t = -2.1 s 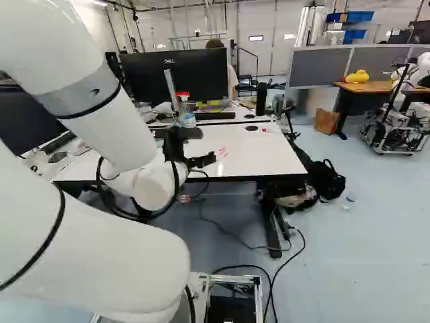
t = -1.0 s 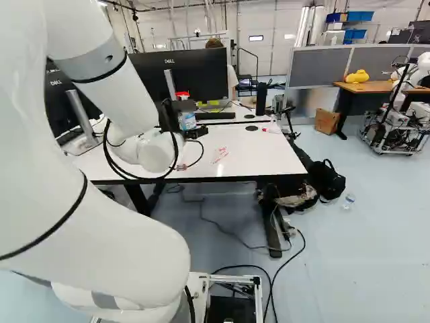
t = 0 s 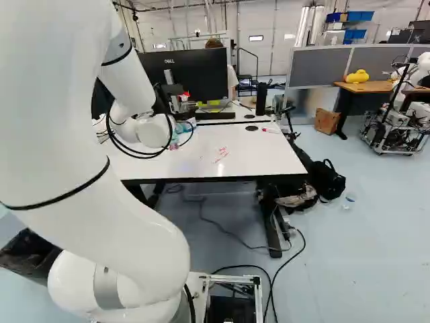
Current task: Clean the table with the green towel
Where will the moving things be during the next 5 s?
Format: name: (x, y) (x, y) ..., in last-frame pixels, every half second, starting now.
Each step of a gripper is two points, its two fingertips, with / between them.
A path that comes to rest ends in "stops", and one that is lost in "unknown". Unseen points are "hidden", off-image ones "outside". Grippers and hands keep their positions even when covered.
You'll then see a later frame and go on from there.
robot's right gripper: (166, 115)/(193, 112) (161, 113)/(187, 110) (161, 114)/(186, 113) (161, 117)/(184, 117) (158, 121)/(180, 122) (155, 127)/(177, 127) (157, 133)/(178, 133) (159, 134)/(179, 135) (167, 135)/(172, 135) (168, 132)/(169, 132) (166, 126)/(168, 127)

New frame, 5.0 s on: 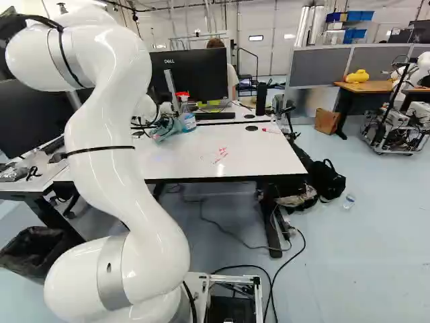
green towel: (165, 129) (164, 124) (163, 124) (165, 126) (170, 129) (177, 131) (184, 134) (193, 136) (202, 138) (213, 139) (219, 141)
robot's right gripper: (166, 126)/(168, 127) (165, 121)/(167, 121) (164, 120)/(165, 120) (166, 123)/(168, 123) (172, 125)/(174, 125) (179, 127)/(181, 127) (186, 129)/(188, 130) (195, 132)/(197, 132) (204, 134)/(206, 134) (214, 135)/(216, 135) (222, 135)/(224, 136)

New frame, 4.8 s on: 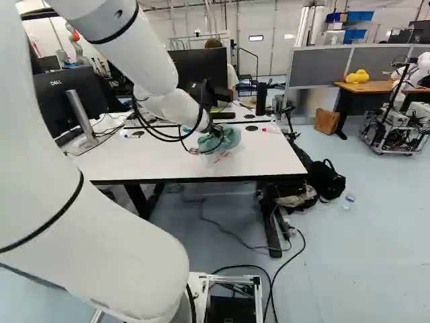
green towel: (219, 140) (219, 142) (218, 145) (218, 149) (217, 152) (216, 155) (217, 155) (219, 155) stops
robot's right gripper: (221, 135)/(222, 136) (221, 137)/(223, 137) (220, 140)/(222, 140) (219, 143)/(221, 144) (218, 147)/(219, 148) (216, 151)/(218, 152) (218, 152)/(220, 153) (221, 151)/(223, 152) (221, 151)/(223, 152) (221, 158)/(223, 158) (221, 159)/(223, 160)

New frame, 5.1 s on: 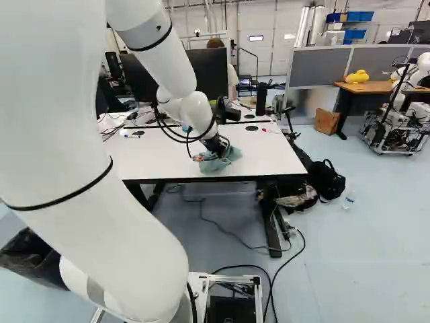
green towel: (219, 159) (222, 155) (219, 153) (215, 150) (212, 154) (210, 158) (215, 161) (223, 160) (231, 155) (234, 151) (230, 149)
robot's right gripper: (222, 159)/(223, 160) (223, 154)/(225, 154) (224, 148)/(225, 149) (216, 148)/(218, 148) (212, 153)/(214, 154) (211, 159)/(213, 159) (220, 163)/(222, 163) (230, 161)/(232, 162) (238, 157)/(240, 157) (240, 151)/(241, 152) (234, 147)/(236, 148)

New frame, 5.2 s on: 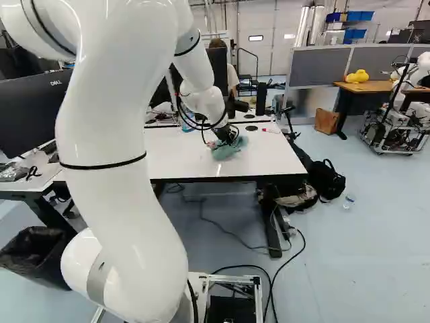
green towel: (228, 148) (220, 147) (212, 150) (203, 153) (200, 157) (201, 159) (200, 159) (189, 159) (180, 162) (179, 162) (183, 152)
robot's right gripper: (231, 147)/(232, 147) (221, 147)/(223, 147) (212, 148)/(213, 148) (204, 152)/(206, 153) (203, 158)/(205, 158) (206, 161)/(208, 162) (201, 156)/(203, 157) (190, 154)/(192, 155) (179, 158)/(181, 159) (179, 158)/(181, 159) (184, 148)/(186, 148)

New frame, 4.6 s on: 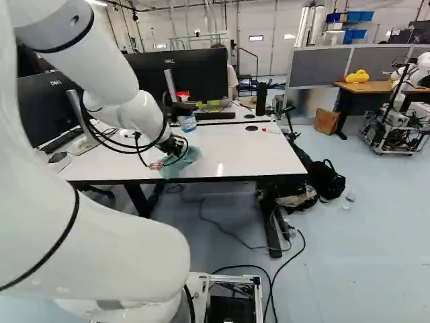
green towel: (179, 161) (184, 150) (191, 142) (202, 140) (212, 139) (215, 141) (216, 147) (216, 151) (216, 152) (212, 153) (207, 154)
robot's right gripper: (179, 157)/(181, 158) (186, 145)/(188, 146) (193, 137)/(195, 137) (204, 134)/(206, 135) (214, 134)/(216, 134) (216, 135)/(218, 136) (217, 142)/(219, 142) (217, 148)/(219, 149) (217, 150)/(219, 151) (215, 154)/(217, 155) (208, 156)/(210, 156)

